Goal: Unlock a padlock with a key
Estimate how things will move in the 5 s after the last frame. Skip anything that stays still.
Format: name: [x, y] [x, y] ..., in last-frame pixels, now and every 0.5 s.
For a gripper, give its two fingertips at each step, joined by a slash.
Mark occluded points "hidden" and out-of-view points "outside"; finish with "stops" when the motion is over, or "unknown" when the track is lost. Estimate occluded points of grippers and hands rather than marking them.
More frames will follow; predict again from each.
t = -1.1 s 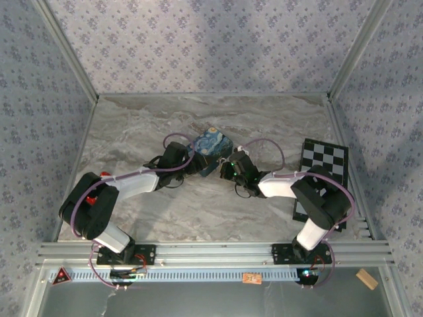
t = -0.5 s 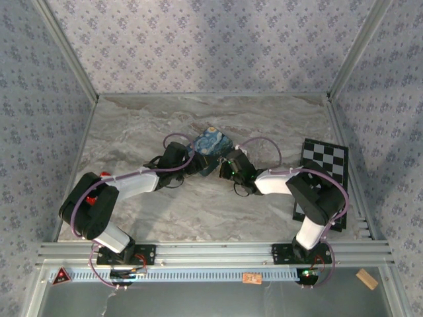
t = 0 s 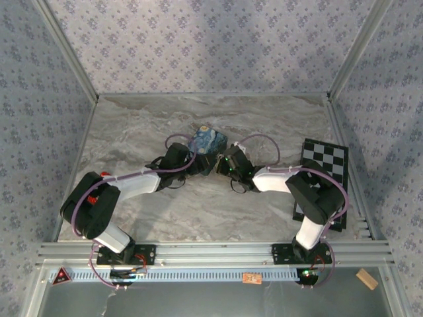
blue Starry Night box: [207, 149] [208, 149] [207, 149] [208, 149] [212, 147] [218, 147] [220, 147] [222, 147] stops
small dark padlock: [219, 162] [220, 161] [220, 159] [223, 158] [226, 158] [233, 158] [232, 161] [235, 162] [239, 160] [241, 153] [252, 157]
robot's left gripper: [194, 168]/[207, 161] [194, 169]/[207, 162] [195, 168]/[208, 161] [196, 168]/[209, 161] [196, 168]/[209, 160] [196, 168]/[209, 161] [192, 166]/[209, 159] [196, 154]/[216, 148] stops
robot's right gripper: [221, 161]/[222, 161] [223, 160]/[224, 160] [222, 157]/[222, 158] [225, 155]/[225, 156] [224, 156]/[225, 157] [236, 153]/[236, 154] [233, 159]/[234, 159] [236, 161]/[237, 162] [241, 158]/[242, 158] [243, 152]/[243, 152] [254, 150]/[255, 151]

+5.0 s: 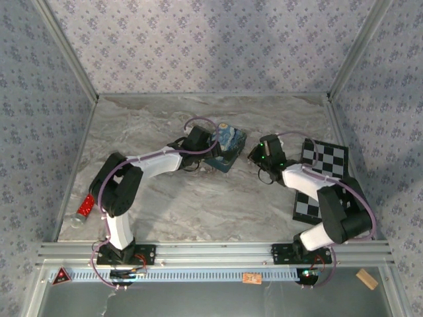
blue Starry Night box: [225, 147] [222, 146] [220, 145] [218, 144] stops
small dark padlock: [252, 157] [256, 165] [261, 173] [260, 177] [256, 178] [251, 179] [250, 181] stops
robot's left gripper: [199, 152]/[218, 147] [193, 145]/[212, 143] [207, 144]/[228, 154] [198, 151]/[217, 163] [171, 154]/[194, 159] [151, 167]/[173, 164] [147, 167]/[168, 163] [143, 167]/[164, 161] [130, 164]/[153, 157] [111, 155]/[136, 149] [118, 151]/[142, 150]
robot's right gripper: [254, 150]/[255, 151] [260, 167]/[260, 167] [262, 169]/[263, 169] [265, 173]/[266, 174] [260, 179]/[261, 179] [251, 177]/[252, 177] [248, 177]/[249, 178] [250, 177]/[256, 179] [260, 166]/[274, 169] [286, 144]/[311, 148] [284, 154]/[308, 155]

